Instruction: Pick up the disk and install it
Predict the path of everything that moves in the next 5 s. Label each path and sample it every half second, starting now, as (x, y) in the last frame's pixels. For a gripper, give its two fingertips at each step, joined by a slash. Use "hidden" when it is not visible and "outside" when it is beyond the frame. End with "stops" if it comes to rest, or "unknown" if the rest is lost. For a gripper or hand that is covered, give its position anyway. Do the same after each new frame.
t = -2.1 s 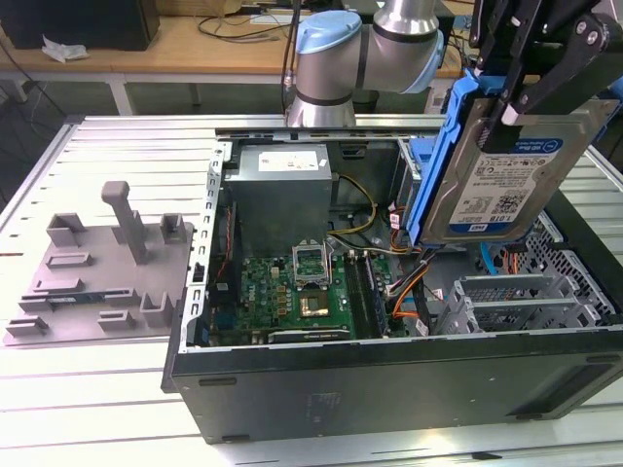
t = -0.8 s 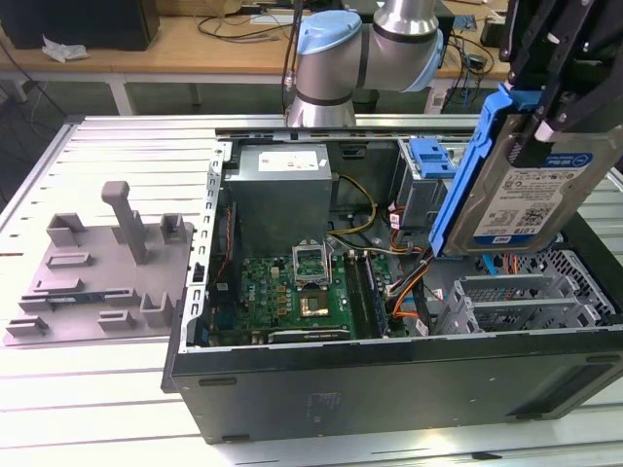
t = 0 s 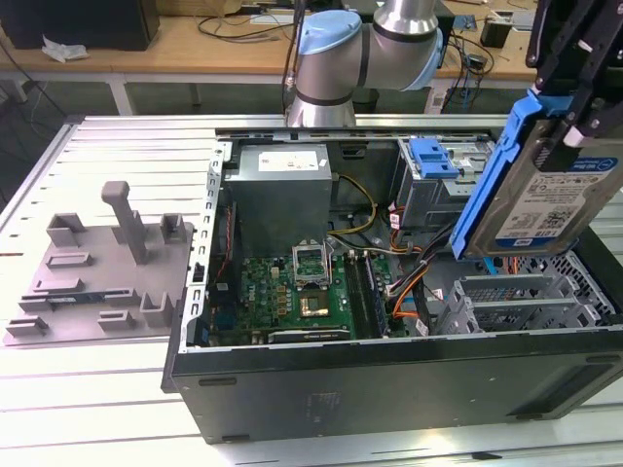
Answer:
hard disk in blue caddy: (559, 179) (577, 183) (584, 186) (585, 188) (585, 191) (585, 193) (585, 194) (585, 194) (585, 198) (584, 201) (584, 205)
gripper: (530, 140)/(547, 163) (547, 142)/(565, 166) (554, 146)/(573, 170) (554, 149)/(573, 173) (555, 152)/(574, 176) (555, 154)/(573, 179) (554, 155)/(573, 179) (554, 155)/(573, 180) (554, 157)/(573, 181) (555, 161)/(575, 186) (553, 168)/(572, 193)

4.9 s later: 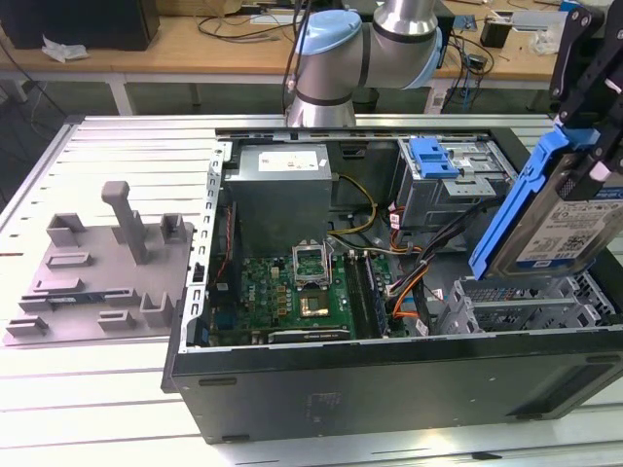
hard disk in blue caddy: (584, 204) (583, 207) (582, 209) (581, 211) (580, 214) (579, 216) (578, 218) (578, 219) (577, 220) stops
gripper: (554, 166)/(573, 191) (552, 171)/(570, 196) (551, 173)/(569, 198) (551, 175)/(569, 200) (550, 177)/(568, 202) (548, 180)/(566, 205) (547, 182)/(564, 207) (546, 184)/(563, 209) stops

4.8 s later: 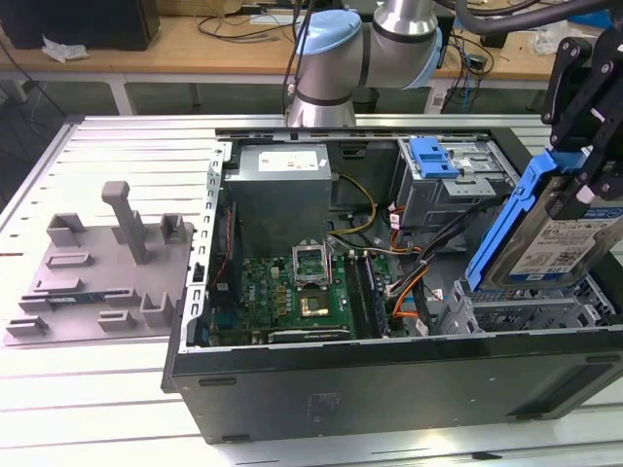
hard disk in blue caddy: (575, 223) (573, 225) (572, 228) (570, 231) (569, 234) (568, 236) (567, 238) (566, 240) (565, 243) stops
gripper: (545, 187)/(562, 212) (544, 189)/(560, 214) (542, 193)/(558, 218) (540, 197)/(556, 222) (539, 199)/(555, 224) (538, 202)/(554, 227) (538, 204)/(553, 229) (537, 207)/(552, 231) (536, 209)/(551, 234) (535, 212)/(550, 237) (534, 216)/(548, 240)

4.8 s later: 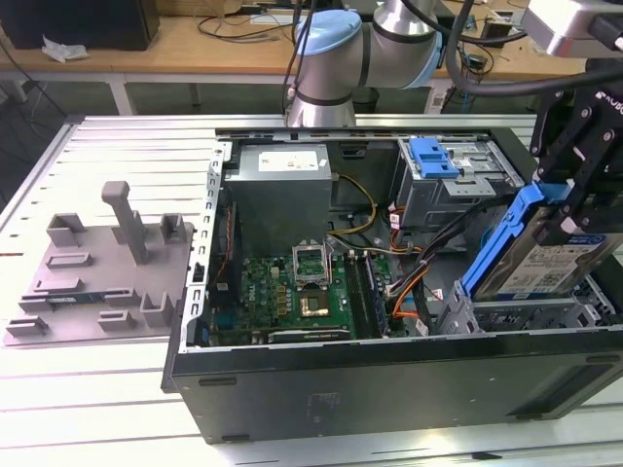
hard disk in blue caddy: (564, 247) (564, 249) (565, 250) (565, 251) (568, 251) (571, 250) (575, 249) (576, 248) (577, 247) (580, 244) (583, 240)
gripper: (534, 214)/(549, 239) (534, 217)/(548, 242) (536, 219)/(550, 243) (538, 220)/(553, 245) (539, 220)/(554, 245) (550, 216)/(565, 240) (557, 213)/(574, 238) (559, 212)/(575, 237) (559, 212)/(576, 237) (562, 209)/(578, 233) (566, 203)/(583, 227)

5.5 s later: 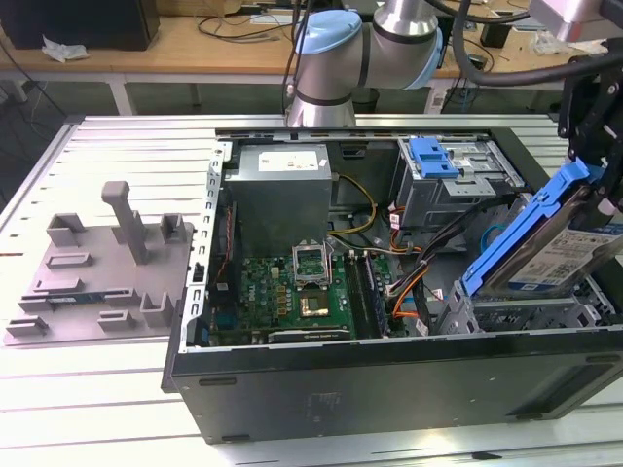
hard disk in blue caddy: (586, 234) (591, 228) (594, 222) (597, 217) (597, 214) (597, 211) (597, 208) (597, 205) (595, 205) stops
gripper: (570, 196)/(587, 221) (575, 189)/(593, 214) (579, 183)/(597, 208) (582, 178)/(601, 203) (587, 171)/(607, 196) (592, 164)/(612, 189) (590, 163)/(611, 188) (582, 163)/(602, 187) (574, 162)/(594, 186) stops

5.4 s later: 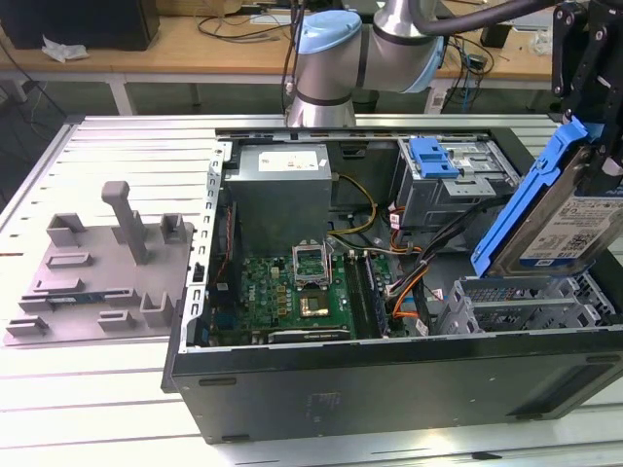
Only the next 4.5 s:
gripper: (574, 160)/(594, 185) (572, 161)/(593, 185) (569, 162)/(589, 187) (567, 163)/(587, 188) (567, 165)/(586, 190) (566, 167)/(586, 192) stops

